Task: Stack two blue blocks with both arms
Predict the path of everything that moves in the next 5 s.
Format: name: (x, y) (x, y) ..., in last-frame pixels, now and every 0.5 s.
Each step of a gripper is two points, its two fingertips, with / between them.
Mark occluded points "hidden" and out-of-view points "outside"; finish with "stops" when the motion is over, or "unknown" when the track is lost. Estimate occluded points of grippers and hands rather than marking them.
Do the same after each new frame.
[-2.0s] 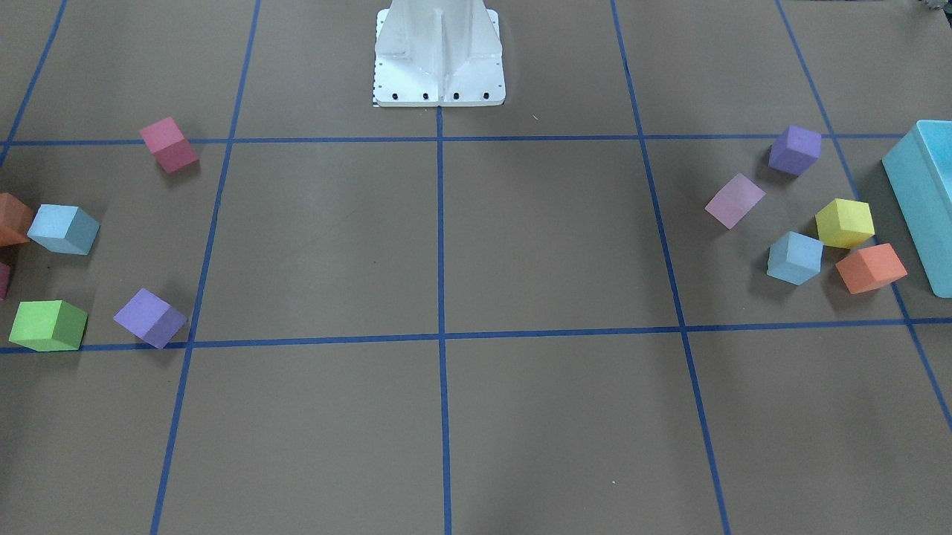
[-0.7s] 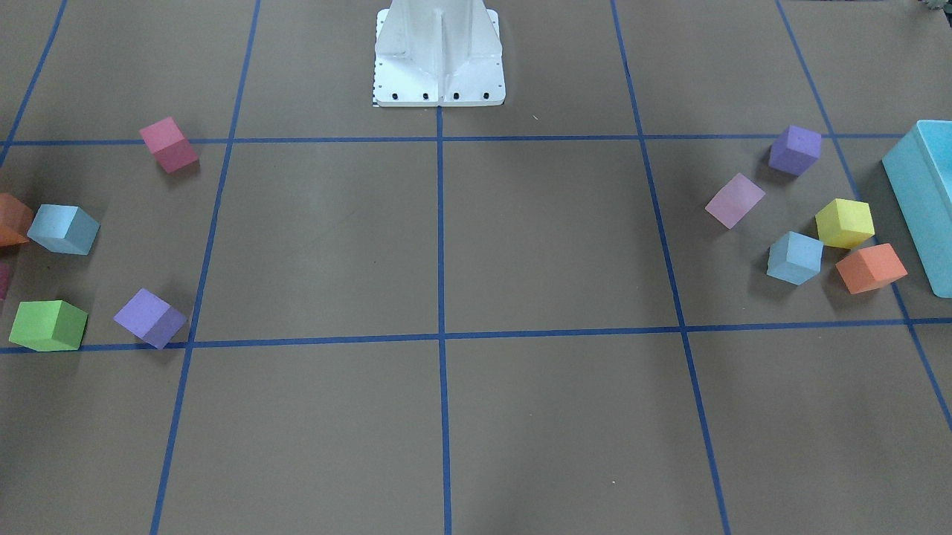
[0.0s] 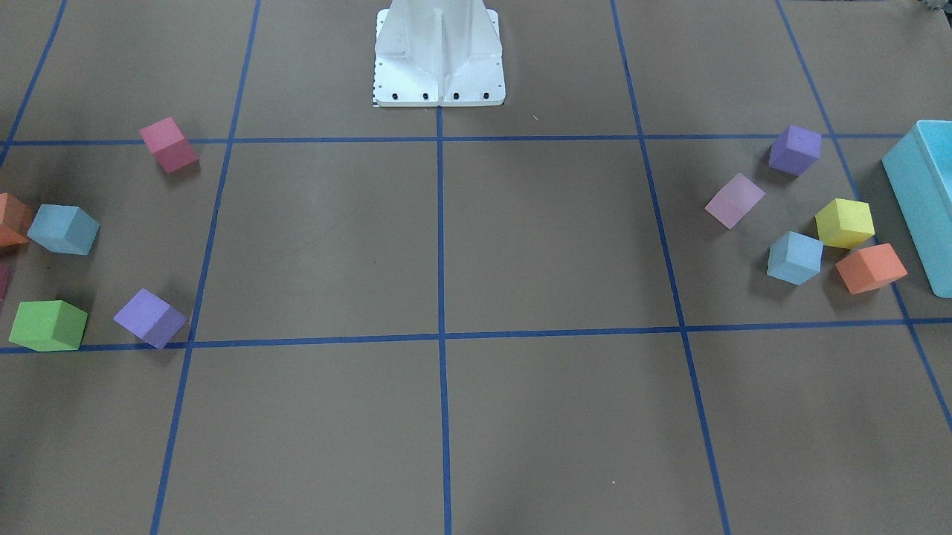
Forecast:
robot's right gripper: outside (11, 236)/outside (73, 236)/(15, 243) (79, 228)/(22, 232) (69, 219)/(13, 221) (73, 219)/(17, 221) (77, 221)/(21, 222) (77, 222)/(22, 223) (84, 221)/(29, 222) (84, 226)/(32, 228) (86, 230)/(42, 231)

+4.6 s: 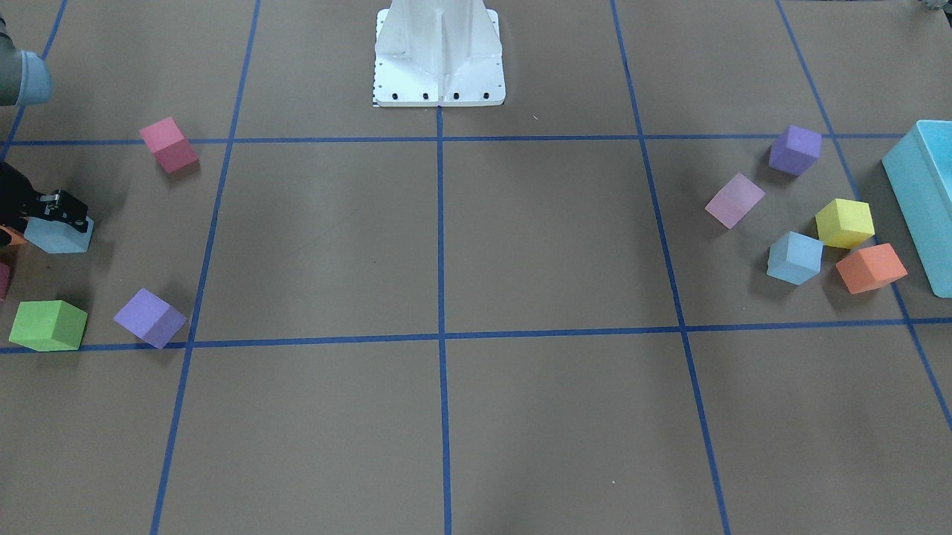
light blue block: (59, 232) (65, 232) (71, 232) (146, 236) (238, 239) (337, 233) (380, 239) (416, 247) (436, 250) stops
robot's right gripper: (84, 227)/(32, 229) (85, 231)/(44, 232) (92, 231)/(58, 233) (146, 238)/(111, 240) (271, 236)/(237, 238) (361, 227)/(326, 230) (412, 239)/(378, 241) (448, 249)/(415, 251) (452, 252)/(420, 252) (452, 250)/(420, 250) (451, 256)/(398, 258)

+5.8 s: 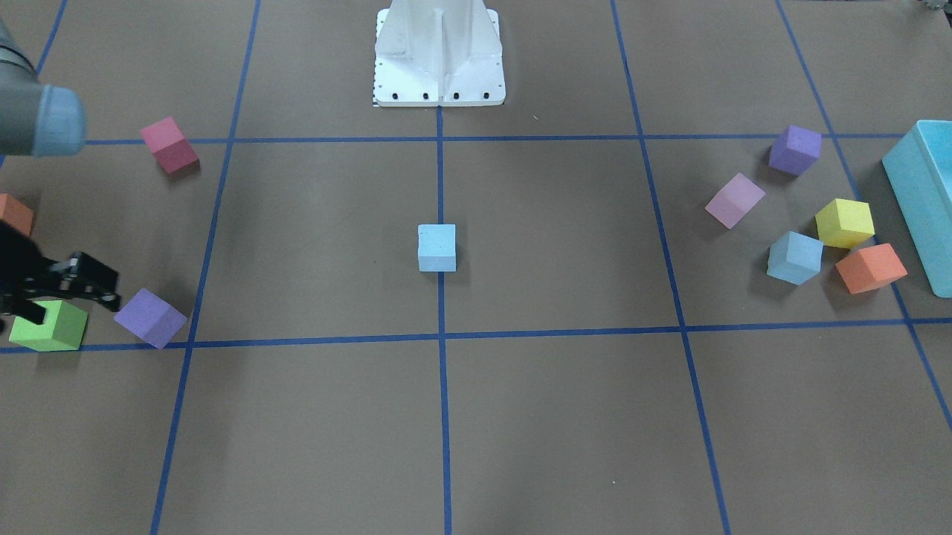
light blue block: (794, 257) (794, 257) (794, 257) (794, 257) (794, 257) (794, 257) (794, 258) (794, 260) (787, 258) (753, 244) (719, 230)
robot's left gripper: outside outside/(894, 278) (881, 295)/(825, 281) (861, 292)/(807, 280) (865, 281)/(814, 270) (834, 273)/(784, 261) (830, 267)/(781, 256) (820, 264)/(772, 253) (810, 264)/(770, 255) (801, 264)/(771, 257) (761, 250)/(731, 243)
robot's right gripper: (117, 305)/(48, 317) outside outside outside outside stops

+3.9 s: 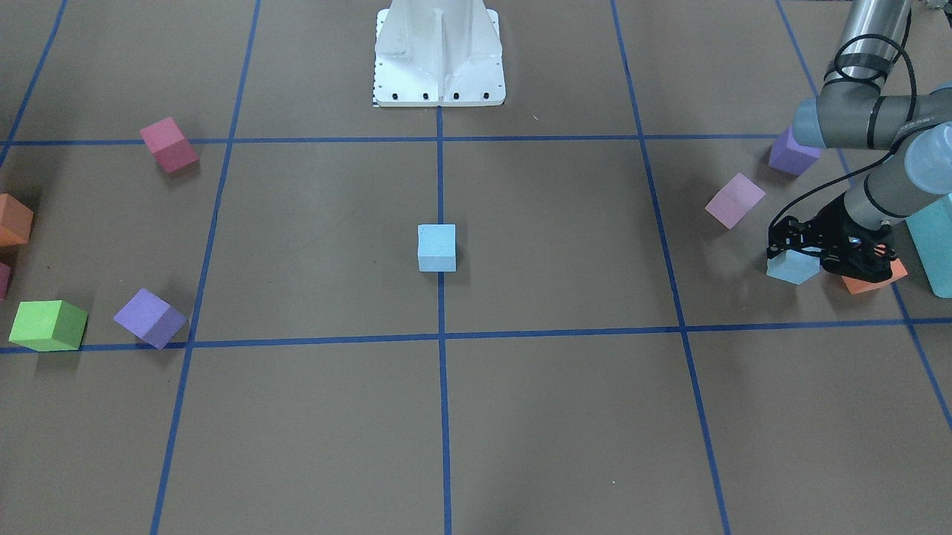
light blue block: (793, 260) (759, 246) (724, 233) (672, 222) (578, 218) (484, 214) (460, 218) (447, 222) (436, 226) stops
robot's left gripper: (812, 264)/(770, 254) (802, 265)/(772, 257) (773, 256)/(744, 248) (681, 210)/(646, 207) (564, 185)/(530, 185) (495, 208)/(461, 208) (469, 226)/(436, 223) (458, 224)/(426, 222) (454, 226)/(422, 225) stops

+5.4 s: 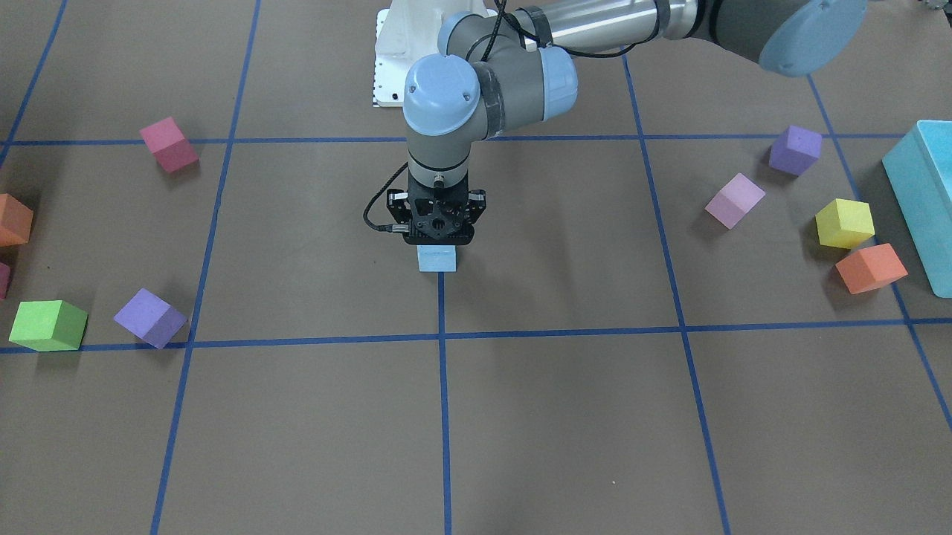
robot's left gripper: (453, 230)/(421, 229) (452, 230)/(420, 229) (456, 229)/(416, 228) (463, 224)/(408, 221) (568, 224)/(509, 214) (748, 238)/(685, 224) (916, 238)/(852, 222) outside/(924, 221) outside outside outside

